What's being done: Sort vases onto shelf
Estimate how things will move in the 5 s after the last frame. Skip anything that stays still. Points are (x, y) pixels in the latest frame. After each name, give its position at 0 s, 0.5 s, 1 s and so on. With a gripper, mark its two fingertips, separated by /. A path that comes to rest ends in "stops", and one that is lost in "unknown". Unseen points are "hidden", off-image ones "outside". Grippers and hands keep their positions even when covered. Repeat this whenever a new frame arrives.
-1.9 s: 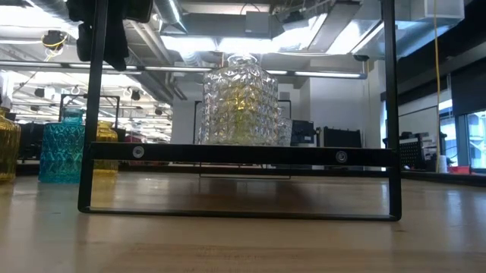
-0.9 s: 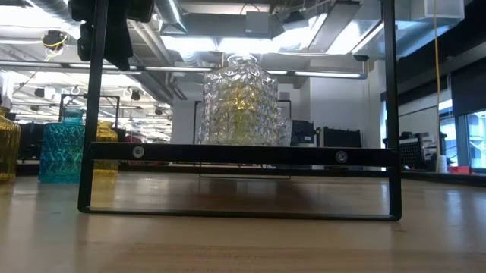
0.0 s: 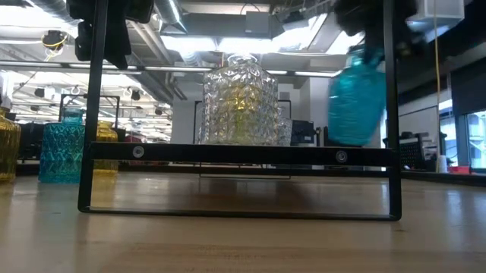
teal patterned glass vase: (357, 97) (320, 106) (296, 111) (292, 112) (290, 112) (287, 112) stops
teal cylindrical glass vase: (64, 146) (64, 146) (64, 146) (64, 146) (64, 146) (64, 146) (64, 146) (64, 146) (64, 146) (63, 146) (77, 134)
robot's left gripper: (125, 67)/(127, 56) (125, 67)/(128, 56) (124, 68)/(127, 56) (127, 69)/(131, 58) (127, 69)/(131, 58) (129, 69)/(132, 59) (130, 69)/(132, 59) (130, 69)/(132, 59) (63, 91)/(67, 86) (78, 96)/(82, 93) (69, 123)/(72, 122)
robot's right gripper: (372, 64)/(372, 65) (311, 76)/(311, 76) (298, 92)/(299, 93) (291, 94)/(295, 98) (285, 95)/(291, 100) (284, 95)/(291, 100) (281, 94)/(288, 99) (273, 71)/(285, 82) (290, 51)/(300, 62) stops

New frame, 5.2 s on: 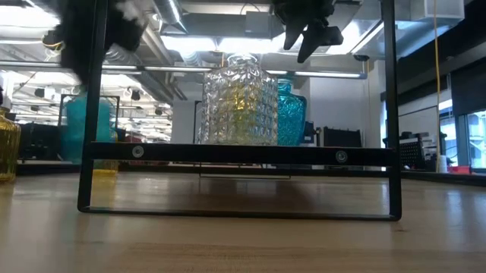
teal patterned glass vase: (285, 113) (285, 113) (285, 113) (295, 114) (296, 114) (296, 114) (295, 114) (292, 114) stops
teal cylindrical glass vase: (87, 125) (169, 105) (191, 121) (202, 118) (200, 118) (201, 118) stops
robot's left gripper: (92, 95)/(92, 95) (167, 75)/(167, 74) (192, 94)/(192, 93) (201, 90)/(201, 90) (200, 92)/(200, 90) (201, 92)/(201, 91) (202, 91)/(203, 89) (210, 89)/(212, 86) (210, 87)/(212, 84) (205, 50)/(207, 47) (133, 92)/(136, 91)
robot's right gripper: (291, 52)/(300, 62) (291, 52)/(300, 62) (308, 50)/(317, 59) (307, 50)/(316, 59) (319, 63)/(330, 68) (338, 109)/(349, 110) (326, 115)/(339, 116) (321, 114)/(335, 115) (316, 114)/(329, 116) (326, 115)/(338, 117) (333, 115)/(344, 117)

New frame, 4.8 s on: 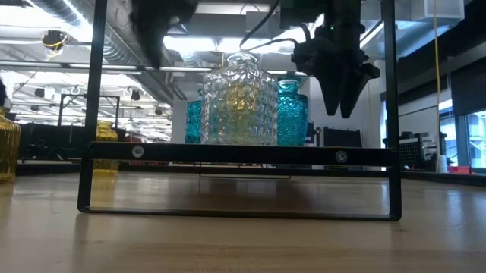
yellow tapered ribbed vase: (103, 147) (103, 147) (102, 147) (99, 141) (121, 79) (154, 66) (171, 84) (175, 93) (178, 101) stops
robot's left gripper: (156, 70)/(157, 70) (119, 99)/(124, 98) (109, 118)/(114, 116) (96, 130)/(98, 130) (125, 50)/(125, 47) (151, 27)/(152, 24) (172, 73)/(173, 71) (182, 74)/(183, 71) (184, 75)/(184, 68) (183, 72)/(184, 64) (166, 49)/(167, 41)

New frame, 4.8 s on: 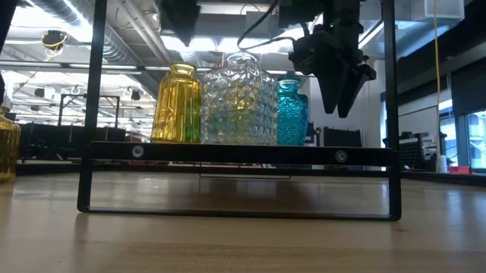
yellow tapered ribbed vase: (179, 104) (179, 104) (188, 105) (202, 105) (202, 105) (202, 105) (209, 105) (213, 105) (216, 105) (222, 105) (233, 106)
yellow textured glass vase: (243, 111) (243, 111) (243, 111) (254, 111) (254, 111) (254, 111) (264, 111) (268, 111) (272, 111) (277, 111) (286, 112)
robot's left gripper: (186, 46)/(188, 37) (138, 77)/(138, 75) (155, 105)/(155, 105) (184, 101)/(184, 101) (157, 77)/(157, 77) (169, 110)/(169, 110) (187, 102)/(187, 102) (194, 97)/(194, 97) (182, 107)/(182, 107) (193, 124)/(193, 124) (209, 116)/(209, 116)
robot's right gripper: (331, 113)/(342, 116) (334, 112)/(344, 115) (346, 111)/(357, 112) (349, 108)/(360, 110) (350, 108)/(361, 110) (350, 109)/(361, 110) (350, 108)/(362, 110) (327, 97)/(343, 104) (325, 95)/(340, 103) stops

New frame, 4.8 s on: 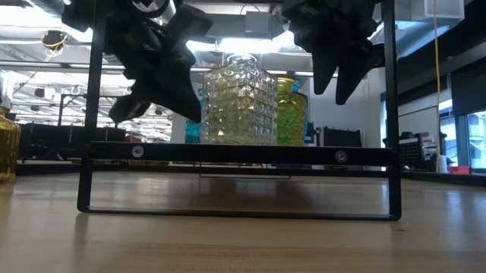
yellow tapered ribbed vase: (230, 105) (237, 106) (243, 106) stops
yellow textured glass vase: (284, 111) (290, 112) (296, 112) stops
robot's left gripper: (202, 120)/(202, 120) (211, 114)/(211, 114) (216, 119)/(216, 119) (215, 116)/(215, 116) (170, 85)/(170, 85) (119, 68)/(119, 68) outside outside outside (5, 115)/(15, 110) outside
robot's right gripper: (323, 95)/(339, 103) (323, 96)/(338, 103) (326, 98)/(342, 104) (337, 101)/(353, 106) (330, 101)/(346, 106) (350, 105)/(363, 107) (359, 106)/(370, 107) stops

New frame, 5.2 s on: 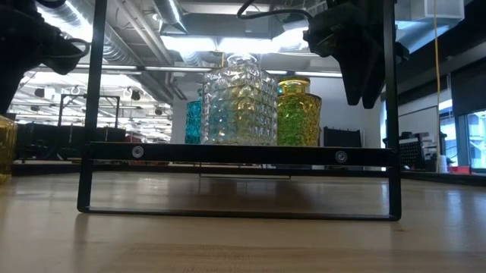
yellow cylindrical ribbed vase: (0, 144) (11, 144) (14, 144) (14, 144) (14, 143) (84, 104) (148, 96) (184, 106) (185, 110) stops
robot's left gripper: outside (46, 116)/(55, 109) (38, 95)/(46, 89) (8, 101)/(12, 96) (8, 122)/(11, 120) (79, 79)/(80, 77) (140, 73)/(141, 71) (176, 89)/(177, 87) (180, 91)/(183, 86) (185, 92)/(190, 83) (189, 91)/(195, 82)

